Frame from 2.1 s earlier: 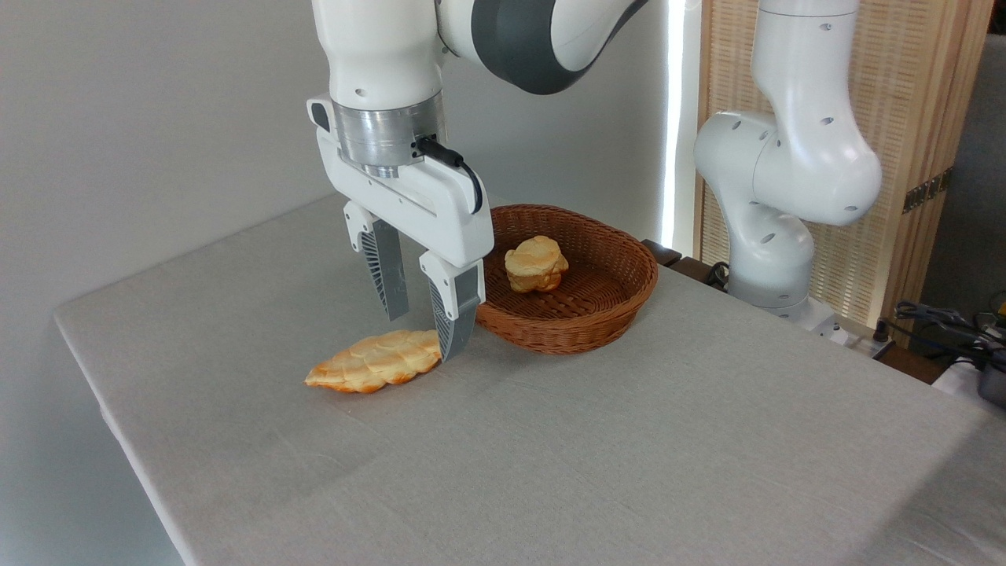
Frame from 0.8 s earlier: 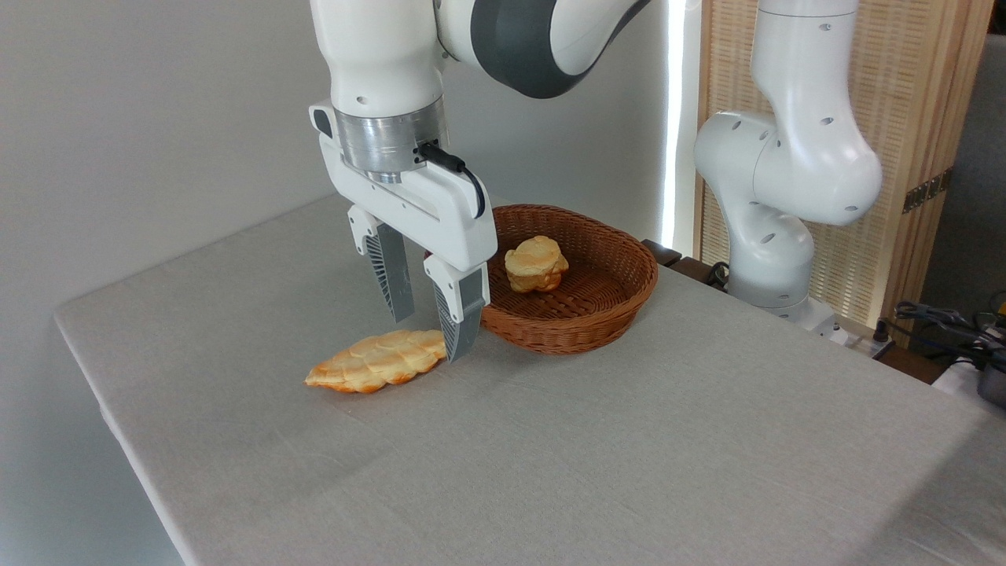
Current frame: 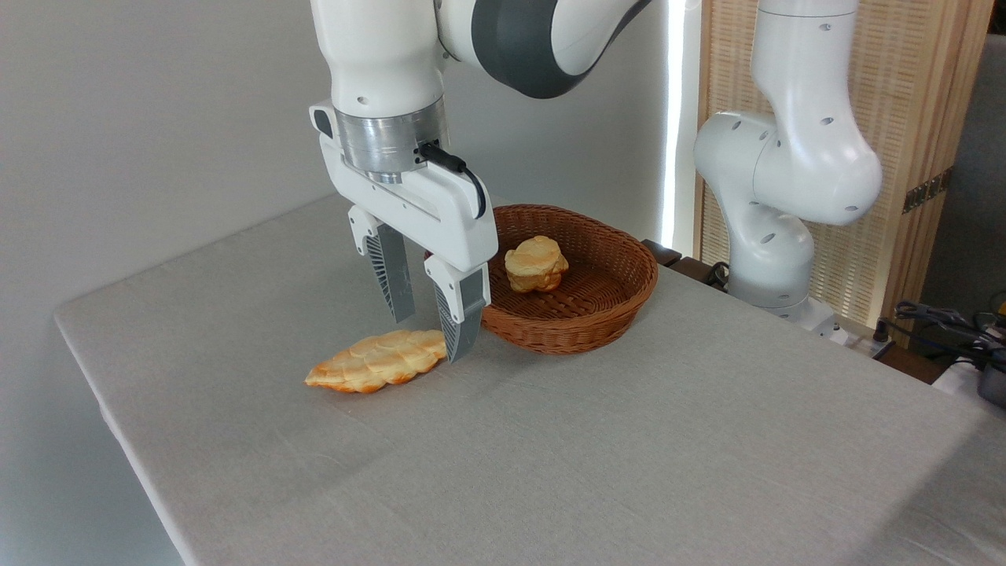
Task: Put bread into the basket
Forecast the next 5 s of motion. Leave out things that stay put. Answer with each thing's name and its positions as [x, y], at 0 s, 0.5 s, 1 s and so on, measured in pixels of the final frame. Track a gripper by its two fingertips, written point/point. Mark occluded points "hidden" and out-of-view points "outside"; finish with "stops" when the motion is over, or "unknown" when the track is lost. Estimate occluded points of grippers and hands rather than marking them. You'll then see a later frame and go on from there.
long golden braided bread: [380, 360] [380, 360] [380, 360] [380, 360] [379, 359] [375, 353] [374, 351] [371, 351] [363, 347] [404, 312] [458, 269]
white gripper with gray fingers: [406, 318]/[457, 358] [400, 316]/[448, 356] [390, 314]/[428, 353] [377, 324]/[400, 362] [375, 345]/[395, 379] [377, 349]/[391, 371] [377, 351]/[388, 366] [374, 349]/[383, 363] [365, 340]/[374, 354] [404, 299]/[415, 311] [455, 250]/[468, 260]

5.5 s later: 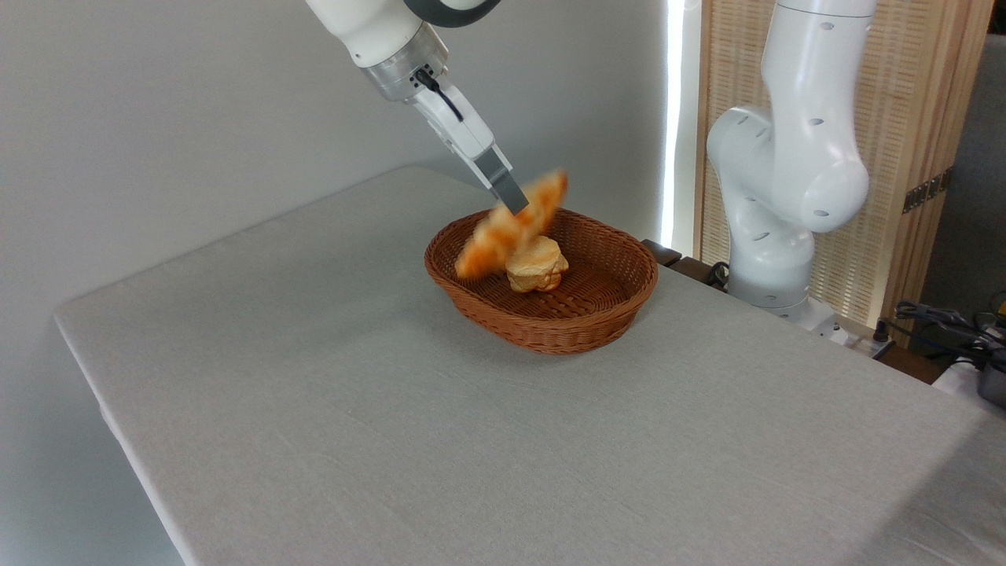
long golden braided bread: [511, 226] [547, 286] stops
white gripper with gray fingers: [506, 201]/[520, 209] [490, 192]/[514, 214] [415, 234]/[451, 267] [349, 308]/[396, 347] [346, 319]/[395, 359] [348, 324]/[398, 365] [351, 331]/[404, 370] [351, 329]/[404, 370] [350, 329]/[404, 369] [361, 330]/[413, 369] [363, 330]/[415, 369]

